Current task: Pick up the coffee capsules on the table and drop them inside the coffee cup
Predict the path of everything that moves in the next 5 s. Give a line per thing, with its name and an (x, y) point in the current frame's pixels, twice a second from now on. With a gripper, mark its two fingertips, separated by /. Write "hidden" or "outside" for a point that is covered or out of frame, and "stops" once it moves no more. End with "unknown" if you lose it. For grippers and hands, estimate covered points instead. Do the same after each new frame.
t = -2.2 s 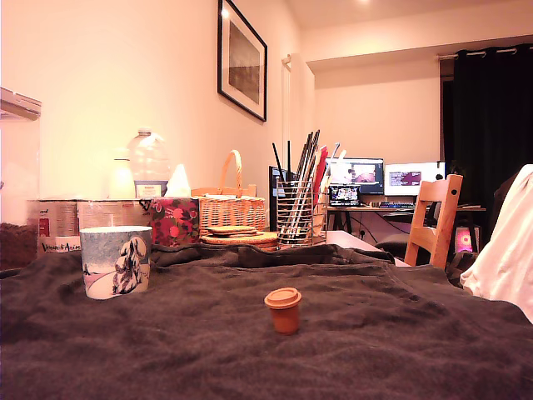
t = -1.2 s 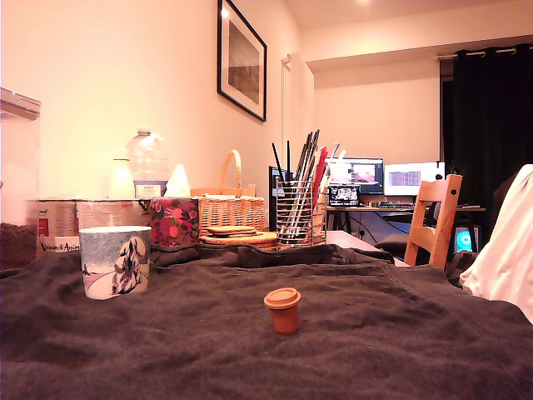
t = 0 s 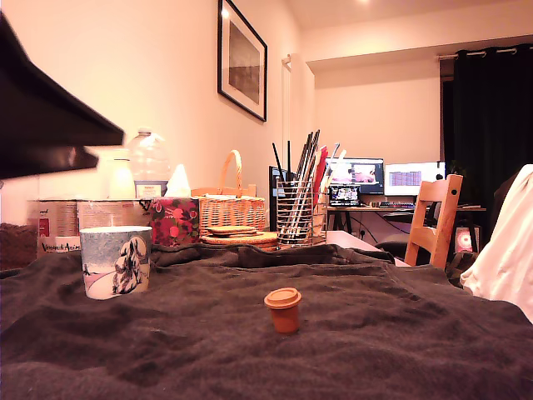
gripper: (95, 161)/(120, 138) (125, 189)/(152, 176) (142, 222)/(170, 215) (170, 270)/(198, 270) (230, 271)/(263, 268) (260, 285)/(295, 283) (280, 288)/(316, 286) (273, 325)/(310, 327) (279, 312)/(310, 315) (288, 306)/(307, 307) (289, 304)/(307, 305)

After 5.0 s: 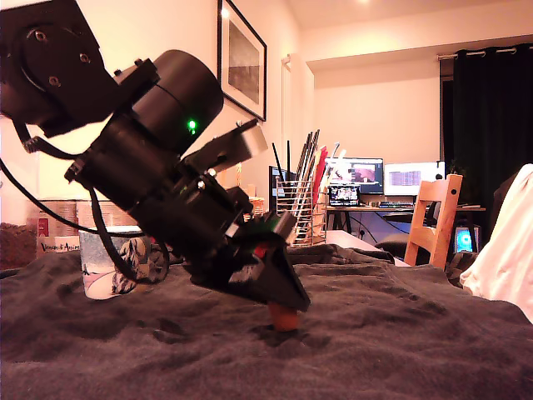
orange coffee capsule: (282, 308) (242, 262) (201, 216) (153, 187) (94, 184) (64, 182) (78, 181) (92, 179) (99, 192) (105, 207) (108, 217)
gripper: (289, 304)/(307, 305) (280, 250)/(298, 248) (227, 205)/(244, 202) (157, 186)/(172, 184) (91, 187)/(107, 187) (61, 175)/(78, 175) (71, 149)/(87, 149) (96, 178)/(111, 176) (116, 189)/(131, 186) (114, 215)/(129, 212) (112, 221)/(127, 217)

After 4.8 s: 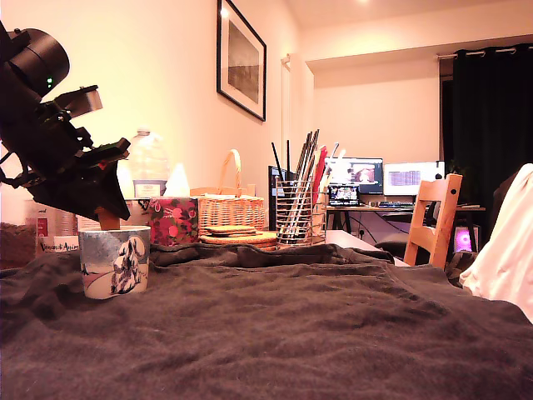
gripper: (112, 221)/(127, 217) (111, 221)/(127, 217) (104, 223)/(134, 216) (119, 220)/(120, 219) (126, 208)/(126, 208) (132, 203)/(133, 202) (141, 198)/(141, 198) (186, 194)/(186, 194) (220, 143)/(221, 143) (253, 128)/(253, 128) (264, 114)/(264, 114)

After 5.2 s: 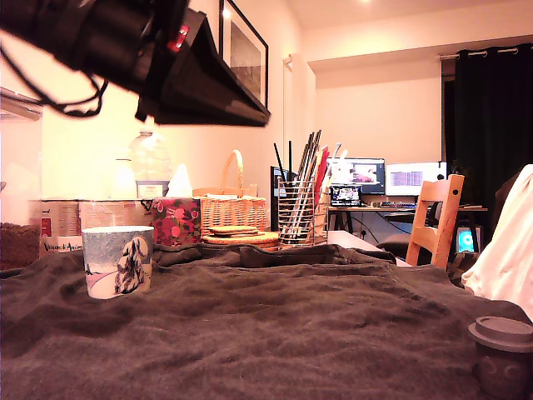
gripper: (266, 115)/(267, 115) (308, 120)/(308, 119) (323, 155)/(323, 155) (306, 183)/(306, 183) (297, 189)/(311, 177) (304, 187)/(333, 174) (344, 240)/(381, 238) (395, 287)/(444, 296) (446, 277)/(505, 283) (477, 288)/outside (495, 306)/outside

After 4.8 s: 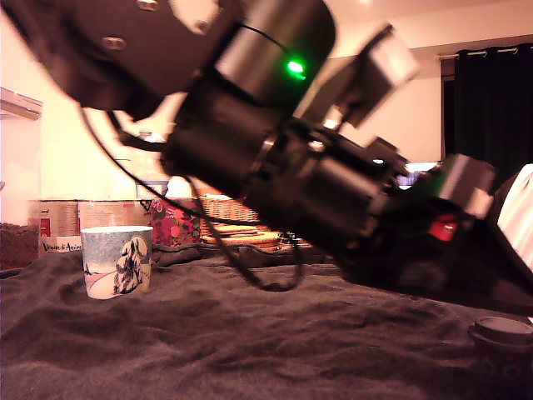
dark grey coffee capsule: (503, 358) (503, 358) (503, 358) (503, 355) (504, 352) (452, 301) (401, 250) (350, 199) (277, 171) (199, 179) (143, 173)
gripper: (490, 301)/outside (498, 331)/outside (489, 344)/outside (493, 343)/outside (500, 339)/outside (453, 306)/(490, 309) (397, 246)/(427, 244) (344, 188)/(369, 182) (275, 163)/(296, 157) (197, 162)/(215, 158) (127, 163)/(145, 158)

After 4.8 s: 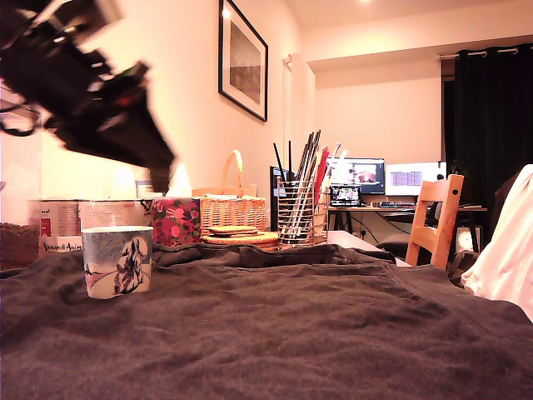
dark grey coffee capsule: (160, 173) (118, 171) (84, 170) (88, 170) (106, 190) (117, 211) (118, 222) hidden hidden hidden hidden
gripper: (154, 163)/(172, 159) (95, 164)/(114, 160) (79, 164)/(98, 160) (83, 163)/(102, 158) (103, 176)/(121, 171) (112, 217)/(130, 212) (113, 220)/(132, 215) (108, 222)/(137, 215) (122, 217)/(130, 214) (117, 160)/(117, 160) (88, 152)/(88, 152)

